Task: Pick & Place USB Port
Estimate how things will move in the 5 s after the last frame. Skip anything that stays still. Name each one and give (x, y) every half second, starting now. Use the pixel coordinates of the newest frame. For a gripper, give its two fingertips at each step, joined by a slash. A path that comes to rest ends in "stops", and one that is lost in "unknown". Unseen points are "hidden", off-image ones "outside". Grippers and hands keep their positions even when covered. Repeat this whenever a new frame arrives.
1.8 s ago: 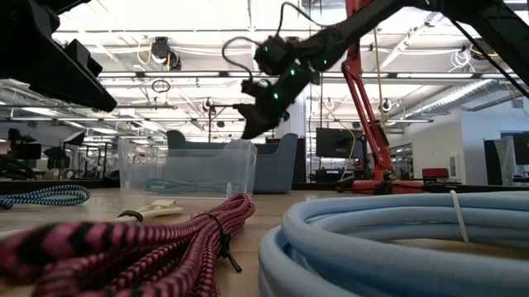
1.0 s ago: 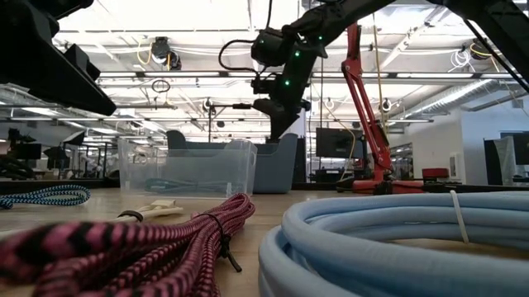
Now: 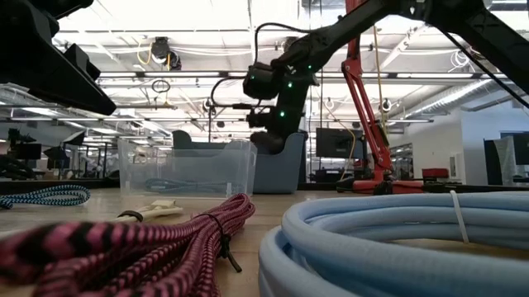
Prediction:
blue and black braided cable: (43, 196) (43, 196) (43, 196) (43, 196) (43, 196) (43, 196) (43, 196) (48, 194) (112, 116) (165, 106) (177, 131)
robot's left gripper: (111, 107)/(96, 99) (110, 109)/(96, 101) (108, 110)/(92, 101) (106, 109)/(90, 100) (55, 155)/(37, 149) outside outside outside (107, 116)/(106, 116) (168, 110)/(168, 110) (197, 139)/(196, 140)
robot's right gripper: (278, 169)/(278, 169) (269, 153)/(269, 153) (252, 79)/(252, 79) outside outside (280, 6)/(283, 6) (278, 5)/(284, 5) (279, 8)/(284, 7) (279, 8)/(284, 7) (306, 5)/(312, 4) (329, 15)/(331, 15)

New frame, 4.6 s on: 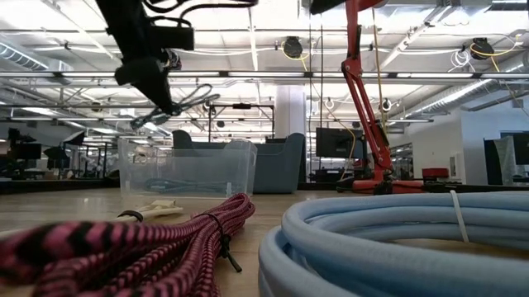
blue and black braided cable: (174, 108) (177, 136) (180, 164) (179, 178) (177, 181) (177, 182) (177, 183) (178, 186) stops
robot's left gripper: (174, 114)/(174, 114) (195, 150)/(195, 150) (185, 180)/(185, 180) (180, 183)/(179, 184) (178, 185)/(176, 186) (179, 185)/(178, 185) (179, 184)/(174, 186) (171, 179)/(164, 184) (183, 111)/(178, 110) (78, 62)/(58, 47) outside
robot's right gripper: (314, 5)/(319, 4) (331, 17)/(332, 17) (331, 17)/(332, 17) (331, 17)/(332, 17) (331, 17)/(332, 17) (331, 17)/(331, 17) (330, 17)/(331, 17) (330, 17)/(331, 17) (329, 23)/(330, 22) stops

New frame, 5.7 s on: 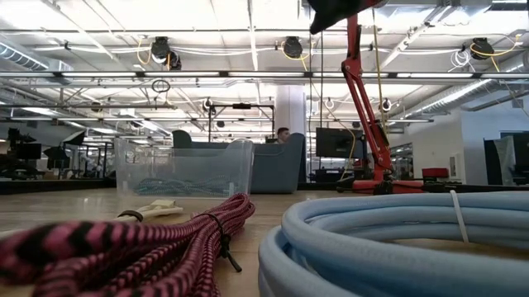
black and white braided cable: hidden hidden hidden hidden hidden hidden hidden (79, 80) (141, 97) (178, 126) (185, 153)
robot's left gripper: outside outside outside outside outside outside outside (83, 96)/(82, 96) (186, 73)/(186, 74) (209, 119)/(209, 119) (211, 155)/(211, 155)
robot's right gripper: (314, 25)/(314, 25) (306, 17)/(307, 17) (302, 18)/(302, 18) (301, 18)/(302, 18) (301, 18)/(302, 18) (301, 18)/(302, 18) (301, 18)/(302, 18) (299, 23)/(300, 23) (321, 21)/(322, 20) (340, 29)/(341, 29) (338, 30)/(339, 29)

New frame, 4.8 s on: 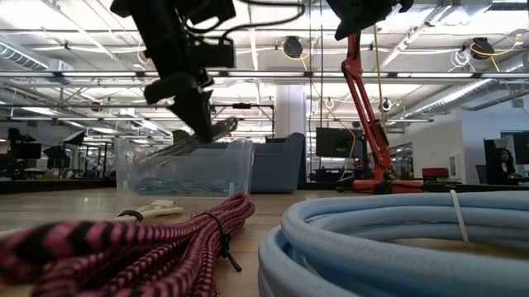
black and white braided cable: (186, 144) (184, 165) (184, 166) (183, 184) stops
robot's left gripper: (212, 141)/(212, 142) (213, 159)/(212, 159) (216, 159)/(215, 160) (205, 160)/(203, 165) (207, 91)/(206, 92) outside outside (103, 15)/(79, 5) (119, 29)/(100, 21) (120, 27)/(101, 19) (117, 26)/(101, 15)
robot's right gripper: (339, 30)/(339, 30) (336, 28)/(337, 28) (336, 29)/(336, 29) (336, 29)/(336, 29) (336, 29)/(336, 29) (314, 46)/(314, 46) (352, 27)/(352, 29) outside (458, 12)/(457, 14) (422, 38)/(421, 39) outside

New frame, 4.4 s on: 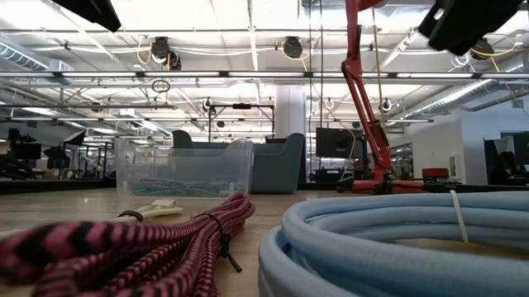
white coiled cable: hidden hidden hidden hidden hidden hidden (500, 187) (370, 139) (263, 99) (248, 93) (235, 116)
light blue coiled cable: (395, 246) (395, 246) (395, 246) (395, 246) (392, 246) (390, 246) (387, 247) stops
robot's left gripper: (120, 28)/(101, 20) (120, 28)/(104, 17) (96, 11)/outside (78, 45)/(51, 34) (53, 29)/(15, 12) (12, 9)/outside (8, 0)/outside (106, 68)/(95, 70) (106, 88)/(100, 88) (108, 72)/(103, 70) (136, 68)/(133, 64)
robot's right gripper: (432, 31)/(431, 32) (387, 22)/(386, 24) outside (494, 47)/(478, 73) outside outside outside (320, 94)/(321, 93) (274, 92)/(276, 91) (255, 78)/(256, 78) (246, 122)/(247, 121)

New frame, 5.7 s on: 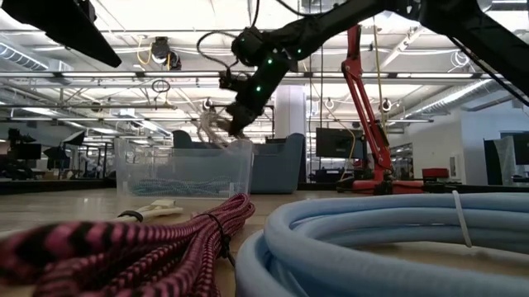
white coiled cable: (226, 134) (225, 146) hidden hidden hidden hidden hidden hidden hidden hidden hidden
robot's left gripper: (121, 63)/(115, 58) (122, 64)/(116, 60) (121, 65)/(116, 60) (116, 77)/(111, 74) (125, 79)/(121, 77) (148, 76)/(145, 75) (162, 81)/(159, 80) (161, 82)/(156, 81) (154, 96)/(146, 95) (153, 96)/(145, 94) (156, 92)/(149, 90)
robot's right gripper: (234, 128)/(235, 127) (227, 142)/(228, 141) (216, 132)/(222, 125) (226, 86)/(231, 83) (275, 25)/(275, 31) outside/(428, 12) outside outside outside outside outside

